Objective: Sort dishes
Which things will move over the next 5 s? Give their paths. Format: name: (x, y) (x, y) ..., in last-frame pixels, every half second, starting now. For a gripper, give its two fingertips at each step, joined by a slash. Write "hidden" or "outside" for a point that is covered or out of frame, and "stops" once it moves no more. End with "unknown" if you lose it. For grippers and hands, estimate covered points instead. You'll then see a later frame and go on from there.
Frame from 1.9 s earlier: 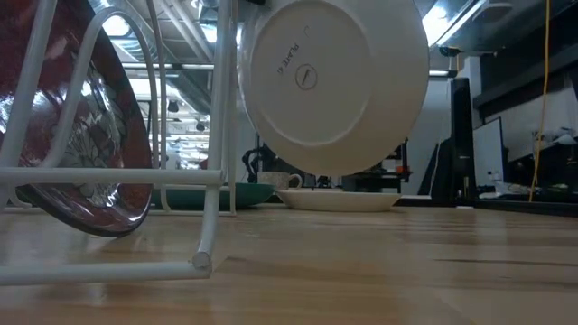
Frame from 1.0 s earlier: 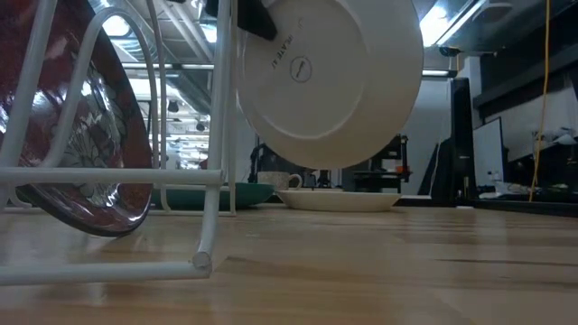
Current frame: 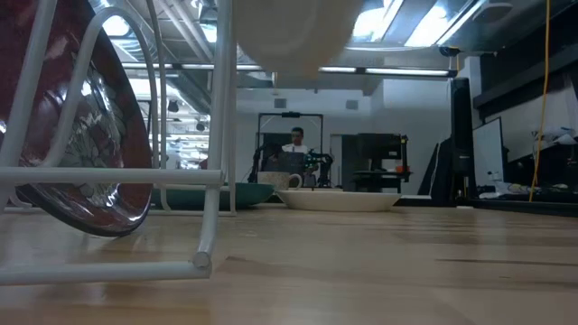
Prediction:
white plate with teal face: (294, 9) hidden hidden (200, 14) (191, 23) (183, 33) (174, 43) (178, 48) stops

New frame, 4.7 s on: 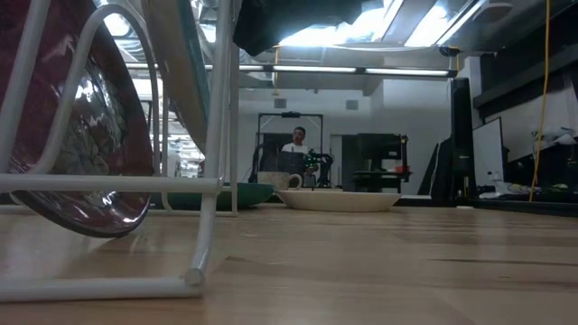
white plate with teal face: (181, 51) (181, 50) (183, 55) (188, 64) (186, 69) (184, 85) (178, 96) (169, 98) stops
white wire dish rack: (102, 146) (102, 146) (103, 144) (104, 133) (100, 135) (97, 138) stops

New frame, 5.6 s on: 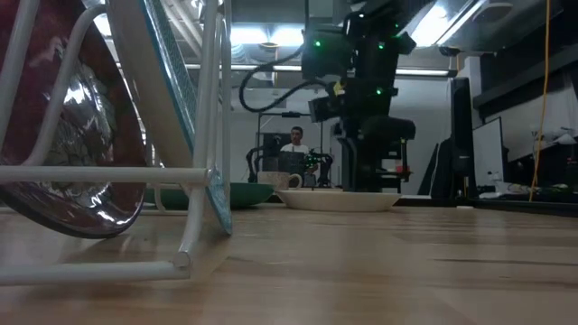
plain white plate: (338, 200) (337, 200) (337, 200) (337, 200) (336, 200) (336, 200) (333, 194) (328, 175) (315, 148) (302, 127) (298, 120)
dark green plate: (206, 196) (206, 196) (206, 196) (206, 196) (206, 196) (206, 196) (203, 196) (195, 195) stops
right gripper: (356, 184)/(350, 190) (354, 188)/(348, 192) (353, 192)/(347, 193) (349, 193)/(345, 195) (344, 200)/(341, 197) (341, 208)/(338, 200) (338, 203)/(337, 194) (333, 166)/(332, 159) (320, 120)/(320, 115) (305, 91)/(306, 88) (300, 80)/(303, 78)

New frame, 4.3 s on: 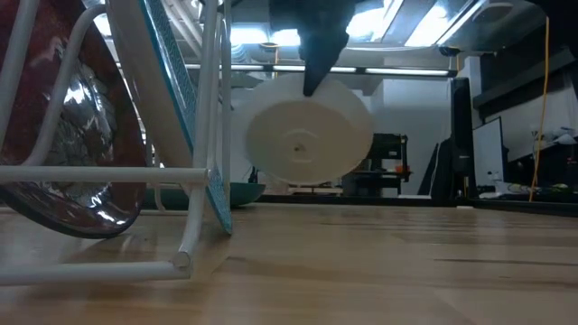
plain white plate: (303, 129) (300, 123) (293, 118) (277, 112) (256, 104) (257, 105) (256, 105) (245, 100) (235, 96) (219, 80) (198, 29)
left gripper: outside (154, 59)/(192, 65) (164, 73)/(203, 78) (179, 87)/(217, 88) (187, 92)/(222, 89) (191, 94)/(221, 90) (206, 94)/(215, 91) (198, 86)/(207, 83) (190, 78)/(198, 76) (177, 59)/(185, 56) (158, 18)/(165, 16)
right gripper: (307, 96)/(308, 92) (302, 85)/(304, 82) (294, 78)/(298, 75) (279, 71)/(284, 69) (261, 60)/(266, 60) (263, 63)/(267, 61) (261, 60)/(266, 60) (262, 58)/(279, 56) (264, 56)/(292, 52) (265, 55)/(303, 50) outside

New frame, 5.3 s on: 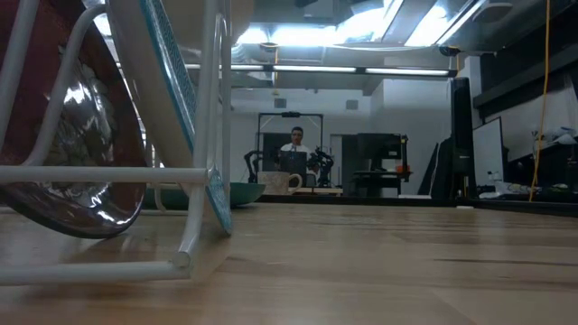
white plate with teal face: (166, 98) (166, 98) (166, 98) (165, 98) (158, 98) (142, 98) (137, 98) (132, 98) (137, 99) (151, 100) (168, 100)
red floral plate: (49, 106) (49, 106) (49, 106) (49, 106) (43, 105) (32, 106) (29, 106) (26, 106) (30, 106) (40, 107) (50, 107)
white wire dish rack: (95, 140) (95, 140) (95, 139) (95, 139) (88, 136) (75, 137) (71, 136) (67, 136) (69, 135) (76, 131) (83, 129)

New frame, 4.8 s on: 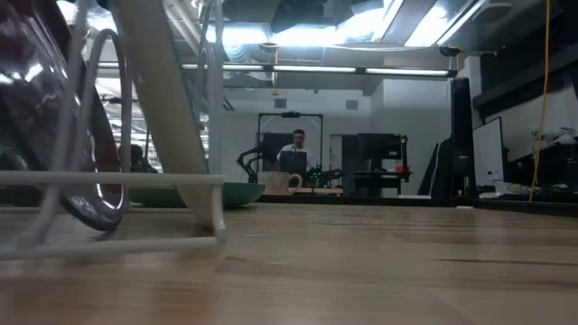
white plate with teal face: (164, 100) (172, 100) (182, 101) (182, 101) (177, 101) (177, 101) (177, 101) (177, 101) (177, 101) (200, 101) (218, 101)
plain white plate: hidden hidden hidden hidden hidden hidden (5, 153) (5, 153) (5, 153) (14, 131) (30, 118)
red floral plate: (48, 107) (52, 107) (58, 107) (56, 107) (52, 107) (52, 107) (52, 107) (52, 107) (52, 107) (77, 107) (100, 107)
white wire dish rack: (81, 129) (85, 128) (94, 129) (95, 128) (93, 127) (93, 127) (93, 127) (93, 127) (93, 127) (114, 129) (131, 130)

